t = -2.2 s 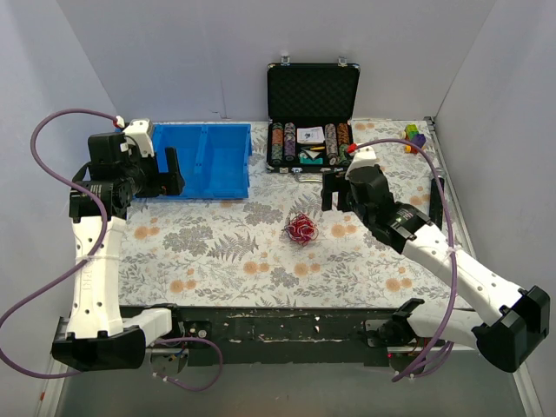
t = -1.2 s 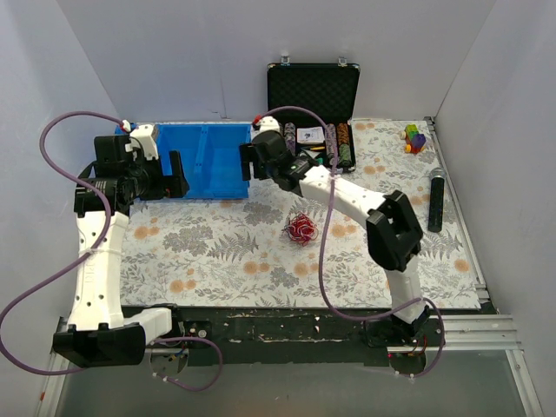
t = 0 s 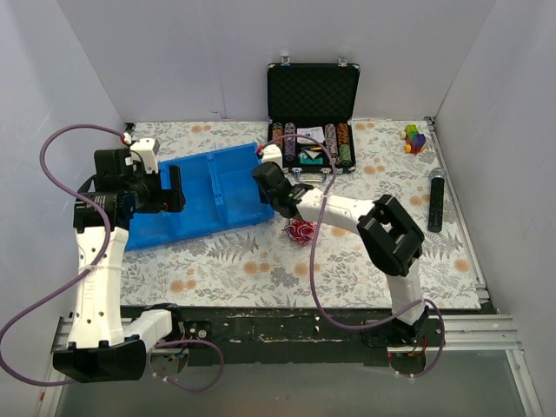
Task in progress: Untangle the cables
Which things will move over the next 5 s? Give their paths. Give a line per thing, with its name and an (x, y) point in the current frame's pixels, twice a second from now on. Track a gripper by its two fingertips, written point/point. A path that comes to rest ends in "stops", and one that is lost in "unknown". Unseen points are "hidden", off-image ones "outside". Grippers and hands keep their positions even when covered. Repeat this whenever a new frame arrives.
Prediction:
tangled bundle of thin wires: (301, 229) (301, 229) (301, 229) (298, 241) (296, 259) (295, 270) stops
thin red wire: (301, 229) (301, 229) (301, 229) (298, 241) (296, 259) (295, 270) stops
robot's left gripper: (150, 199)/(185, 199) (149, 207)/(185, 207) (156, 209)/(190, 212) (161, 221)/(193, 228) (175, 221)/(204, 234) (225, 213)/(248, 233) (235, 225)/(256, 250) (245, 235)/(262, 263) (252, 235)/(268, 264) stops
robot's right gripper: (265, 189)/(267, 189) (263, 219)/(274, 218) (299, 208)/(311, 209) (298, 219)/(299, 219) (304, 259)/(305, 259) (301, 248)/(314, 247) (291, 253)/(302, 254) (292, 248)/(303, 250) (293, 245)/(293, 245) (295, 243)/(307, 244) (297, 251)/(312, 255)

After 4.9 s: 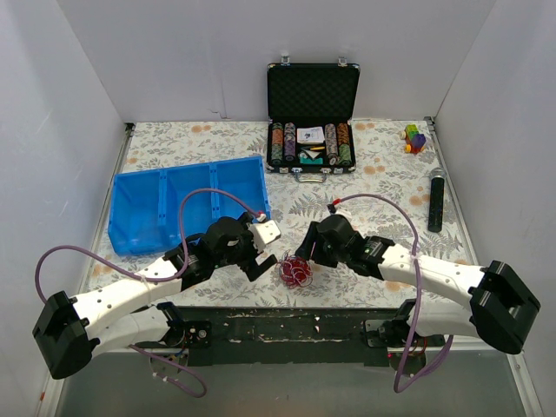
tangled bundle of thin wires: (295, 270) (295, 270) (295, 270) (295, 270) (296, 270) (299, 261) (303, 247) (298, 255) (294, 266) (292, 258) (288, 252)
thin red wire: (295, 270) (295, 270) (295, 270) (295, 270) (296, 270) (299, 261) (303, 247) (298, 255) (294, 266) (292, 258) (288, 252)
robot's left gripper: (255, 235)/(271, 264) (255, 234)/(270, 264) (254, 232)/(269, 262) (254, 230)/(270, 260) (254, 230)/(270, 260) (255, 227)/(276, 252) (274, 222)/(296, 245) (286, 238)/(300, 265) (294, 237)/(301, 248) (296, 239)/(297, 241) (290, 237)/(291, 238)
robot's right gripper: (297, 252)/(312, 256) (292, 241)/(306, 248) (301, 250)/(314, 258) (294, 241)/(306, 248) (293, 243)/(293, 243) (294, 222)/(294, 222) (297, 223)/(297, 223) (291, 224)/(291, 224) (284, 223)/(284, 223) (282, 221)/(287, 223) (299, 242)/(315, 240)

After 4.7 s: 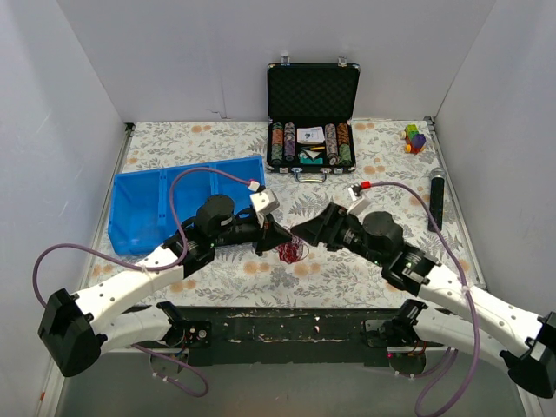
tangled bundle of thin wires: (291, 249) (286, 255) (281, 255) (287, 251) (295, 259) (298, 262) (303, 263) stops
thin red wire: (291, 249) (286, 255) (281, 255) (287, 251) (295, 258) (298, 260) (303, 261) stops
robot's left gripper: (292, 237)/(293, 238) (288, 237)/(289, 239) (288, 236)/(289, 238) (286, 205)/(287, 207) (278, 121)/(280, 126) (216, 77)/(224, 87) (296, 200)/(301, 229) (301, 263)/(288, 290) (305, 249)/(296, 267) (304, 248)/(297, 262) (301, 253)/(296, 261)
robot's right gripper: (293, 228)/(307, 230) (293, 249)/(306, 246) (288, 242)/(289, 241) (297, 248)/(297, 248) (317, 259)/(317, 259) (325, 264)/(325, 264) (329, 268)/(329, 268) stops

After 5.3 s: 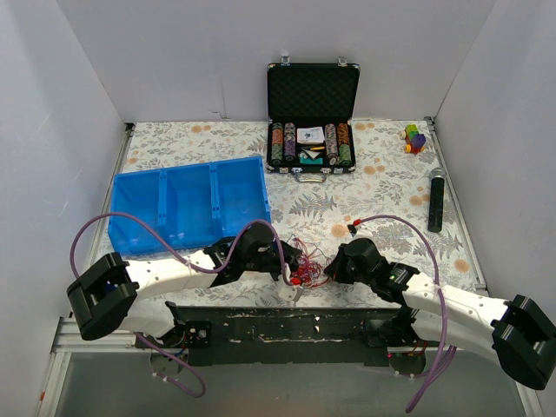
tangled bundle of thin wires: (305, 267) (308, 260) (309, 245) (301, 242) (291, 250) (294, 254) (296, 246) (297, 237) (307, 226) (311, 221) (308, 228)
thin red wire: (305, 263) (311, 252) (318, 222) (311, 219) (304, 229) (305, 232) (305, 227) (307, 219) (314, 209) (317, 205) (315, 210)
robot's left gripper: (302, 252)/(300, 255) (311, 236)/(310, 238) (317, 185)/(317, 187) (309, 192)/(310, 194) (312, 208)/(312, 210) (306, 215)/(307, 216) (306, 207)/(307, 209) (312, 192)/(313, 193) (322, 188)/(324, 189) (317, 188)/(318, 189) (316, 196)/(317, 198)
robot's right gripper: (326, 270)/(326, 270) (326, 270)/(326, 270) (321, 264)/(321, 264) (317, 257)/(330, 258) (319, 238)/(335, 235) (323, 236)/(335, 234) (312, 242)/(322, 237) (298, 245)/(310, 239) (286, 237)/(303, 233) (298, 229)/(313, 226) (304, 231)/(318, 228)

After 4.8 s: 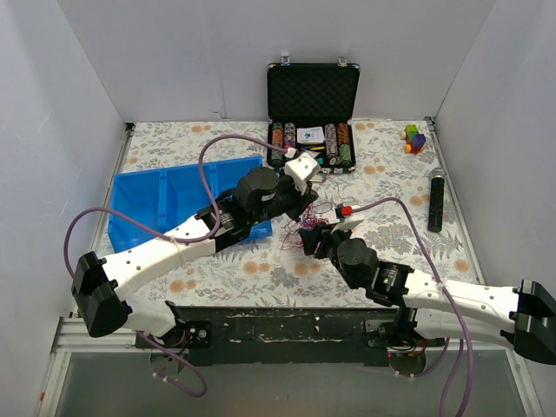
tangled bundle of thin wires: (309, 225) (306, 232) (302, 239) (299, 246) (304, 231) (309, 215) (299, 205) (302, 227) (301, 241) (298, 245) (299, 251)
thin red wire: (316, 208) (314, 213) (311, 217) (308, 222) (309, 209) (310, 196) (305, 175) (311, 200) (311, 215) (309, 217) (305, 208)
robot's left gripper: (317, 194)/(318, 196) (315, 197)/(316, 198) (315, 201)/(316, 202) (315, 202)/(316, 204) (311, 190)/(312, 192) (309, 157)/(310, 159) (306, 116)/(308, 118) (312, 183)/(313, 185) (316, 195)/(317, 197) (316, 195)/(317, 197) (303, 167)/(304, 169)
robot's right gripper: (300, 229)/(315, 226) (313, 232)/(329, 226) (306, 237)/(322, 229) (303, 229)/(312, 225) (310, 229)/(310, 229) (320, 248)/(320, 248) (329, 270)/(330, 270) (320, 231)/(332, 227) (309, 226)/(318, 222) (305, 222)/(305, 222) (316, 240)/(316, 240)

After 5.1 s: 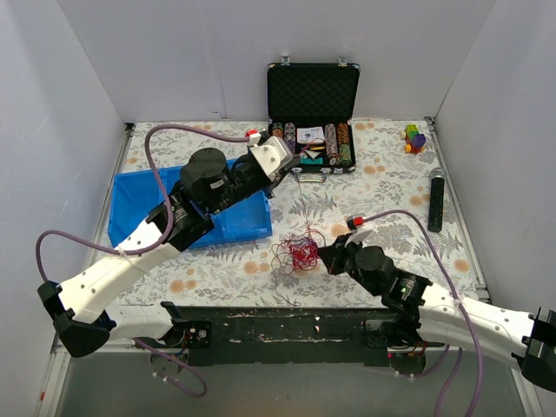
tangled bundle of thin wires: (300, 253) (315, 264) stops
thin red wire: (303, 205) (295, 155) (270, 135) (258, 128) (260, 129) (270, 133) (257, 126) (249, 132) (258, 157) (248, 159) (243, 165)
robot's left gripper: (299, 155)/(300, 157) (272, 75)/(274, 77) (225, 9)/(228, 11) outside (235, 24)/(238, 26) (265, 87)/(267, 89) (240, 76)/(242, 78) (233, 73)/(235, 74) (259, 114)/(260, 115) (229, 110)/(231, 111) (243, 130)/(244, 131)
robot's right gripper: (318, 249)/(318, 249) (331, 270)/(331, 270) (334, 273)/(334, 273) (332, 271)/(332, 271) (331, 271)/(337, 272) (322, 245)/(334, 243) (309, 236)/(321, 233) (312, 242)/(324, 239) (321, 244)/(332, 242) (324, 248)/(335, 246) (326, 251)/(336, 249)

